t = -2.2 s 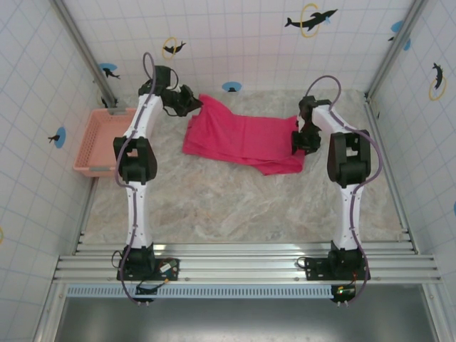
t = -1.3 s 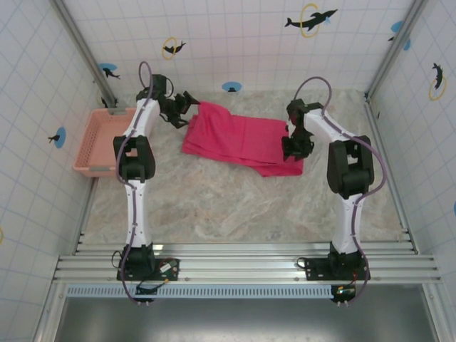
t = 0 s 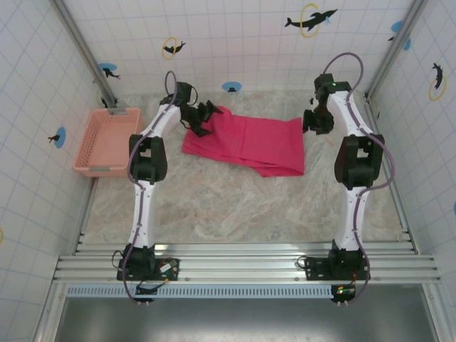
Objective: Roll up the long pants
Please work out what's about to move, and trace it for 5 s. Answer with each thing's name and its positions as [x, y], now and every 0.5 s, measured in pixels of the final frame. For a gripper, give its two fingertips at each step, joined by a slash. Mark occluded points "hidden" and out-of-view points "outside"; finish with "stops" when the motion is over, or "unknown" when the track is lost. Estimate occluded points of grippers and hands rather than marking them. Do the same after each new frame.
pink-red long pants: [241, 140] [241, 140] [243, 141] [246, 148] [232, 155] [232, 155] [232, 155] [233, 155] [233, 156] [232, 157] [230, 160]
robot's left gripper: [212, 132]/[223, 114] [211, 137]/[223, 119] [212, 135]/[222, 116] [230, 121]/[235, 101] [230, 119]/[236, 100] [185, 104]/[202, 92] [180, 134]/[202, 129] [190, 173]/[214, 173] [201, 162]/[223, 167] [185, 152]/[206, 158] [177, 153]/[198, 159]
robot's right gripper: [303, 132]/[315, 133] [296, 140]/[304, 142] [297, 143]/[298, 143] [280, 184]/[280, 184] [240, 204]/[250, 204] [257, 178]/[266, 170] [259, 184]/[267, 178] [261, 197]/[269, 192] [258, 182]/[265, 172] [257, 206]/[260, 194] [249, 201]/[249, 200]

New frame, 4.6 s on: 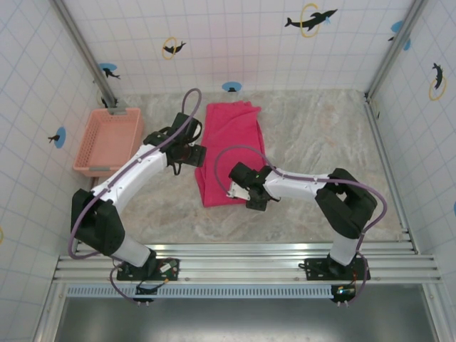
pink-red long pants: [232, 157] [230, 160] [227, 160] [225, 159] [224, 158] [223, 155] [222, 155] [223, 155] [223, 155] [223, 156] [222, 160]
robot's left gripper: [180, 152]/[201, 157] [175, 151]/[196, 158] [173, 147]/[192, 155] [182, 151]/[194, 157] [200, 171]/[207, 176] [195, 170]/[204, 175] [190, 167]/[198, 171] [193, 166]/[201, 169] [193, 164]/[202, 168] [193, 164]/[201, 167] [183, 139]/[196, 141]
robot's right gripper: [256, 204]/[258, 192] [246, 204]/[246, 203] [234, 200]/[234, 200] [234, 193]/[234, 193] [228, 187]/[228, 187] [225, 188]/[225, 188] [231, 186]/[236, 185] [229, 198]/[233, 184] [226, 204]/[228, 192] [225, 196]/[225, 193] [218, 204]/[219, 202]

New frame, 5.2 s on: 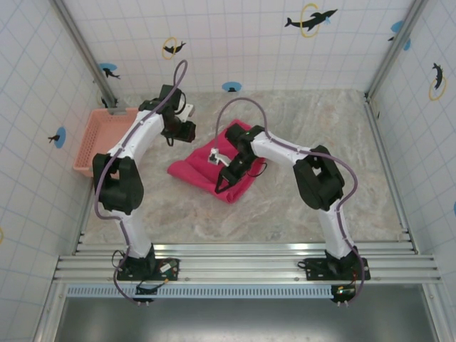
pink-red long pants: [222, 162] [224, 160] [224, 160] [225, 159] [230, 155] [231, 154] [232, 152] [229, 163] [234, 170] [253, 162] [264, 158]
robot's left gripper: [180, 135]/[194, 138] [180, 138]/[193, 141] [194, 153]/[199, 154] [201, 158]/[206, 159] [206, 153]/[212, 154] [207, 153]/[212, 154] [207, 153]/[213, 154] [205, 151]/[214, 152] [191, 134]/[203, 135] [193, 132]/[207, 133] [222, 140]/[234, 143]
robot's right gripper: [217, 192]/[218, 191] [229, 183]/[230, 184] [229, 183]/[231, 184] [231, 182]/[233, 183] [231, 183]/[239, 173] [221, 195]/[226, 181] [228, 189]/[231, 178] [226, 184]/[227, 182] [227, 181]/[229, 181] [247, 179]/[249, 180] [255, 175]/[256, 177]

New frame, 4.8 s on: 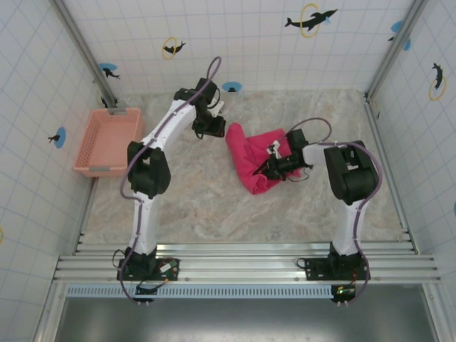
pink-red long pants: [264, 158] [264, 158] [269, 158] [269, 158] [269, 158] [269, 157] [254, 168] [242, 181] [241, 181] [238, 178] [238, 174]
robot's left gripper: [210, 133]/[223, 136] [228, 147]/[240, 149] [233, 150]/[245, 151] [233, 150]/[245, 151] [233, 151]/[245, 151] [233, 152]/[244, 152] [190, 136]/[204, 132] [181, 138]/[197, 134] [203, 137]/[220, 137] [223, 156]/[234, 158] [222, 158]/[233, 160]
robot's right gripper: [255, 175]/[256, 177] [254, 175]/[256, 176] [256, 165]/[268, 168] [242, 177]/[257, 163] [247, 181]/[261, 166] [254, 182]/[260, 175] [248, 185]/[252, 179] [241, 193]/[245, 191] [245, 196]/[249, 198] [238, 193]/[241, 195] [239, 177]/[249, 178]

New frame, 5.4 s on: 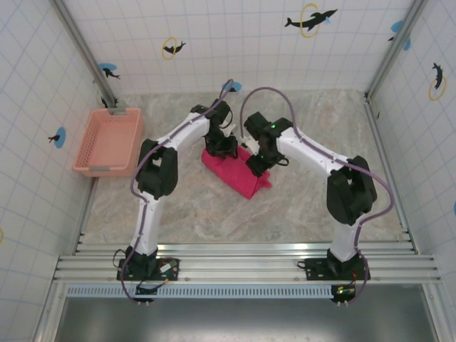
pink-red long pants: [238, 170] [239, 169] [240, 167] [233, 162] [220, 157] [207, 152] [198, 141] [199, 131] [201, 120] [205, 108] [213, 98]
salmon plastic basket: [109, 143] [109, 143] [109, 143] [109, 143] [109, 143] [109, 143] [109, 143] [109, 143] [115, 141] [132, 140] [156, 140]
robot's left gripper: [226, 159]/[237, 159] [228, 159]/[239, 159] [230, 159]/[241, 158] [230, 159]/[242, 157] [222, 149]/[240, 144] [184, 122]/[203, 114] [130, 128]/[152, 118] [114, 147]/[139, 140] [131, 163]/[145, 161] [164, 163]/[177, 159] [195, 159]/[213, 148]
robot's right gripper: [255, 173]/[269, 162] [235, 190]/[244, 173] [244, 184]/[249, 167] [249, 176]/[250, 162] [241, 169]/[244, 162] [213, 151]/[217, 149] [205, 142]/[209, 143] [206, 128]/[209, 129] [207, 118]/[210, 119] [212, 110]/[215, 112] [214, 107]/[218, 108]

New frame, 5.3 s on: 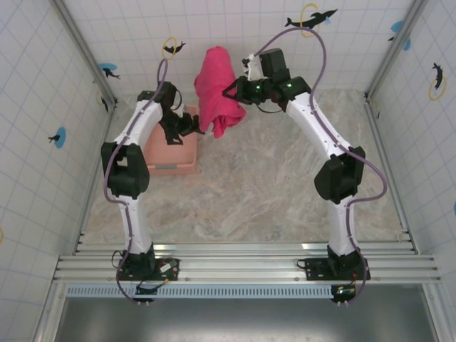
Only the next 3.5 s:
pink-red long pants: [218, 91] [203, 82] [166, 113] [175, 126] [172, 128] [170, 129] [179, 129] [185, 128]
salmon plastic basket: [170, 140] [170, 140] [170, 140] [170, 140] [171, 140] [173, 140] [181, 139] [188, 139]
robot's left gripper: [184, 143]/[204, 134] [130, 144]/[153, 136] [122, 159]/[146, 150] [123, 161]/[146, 154] [122, 161]/[146, 153] [127, 163]/[150, 155] [140, 161]/[162, 159] [162, 147]/[184, 155]
robot's right gripper: [224, 93]/[228, 95] [205, 80]/[209, 82] [171, 114]/[175, 116] [177, 125]/[182, 128] [178, 118]/[195, 126] [187, 89]/[202, 94] [262, 110]/[284, 108] [303, 143]/[327, 138]

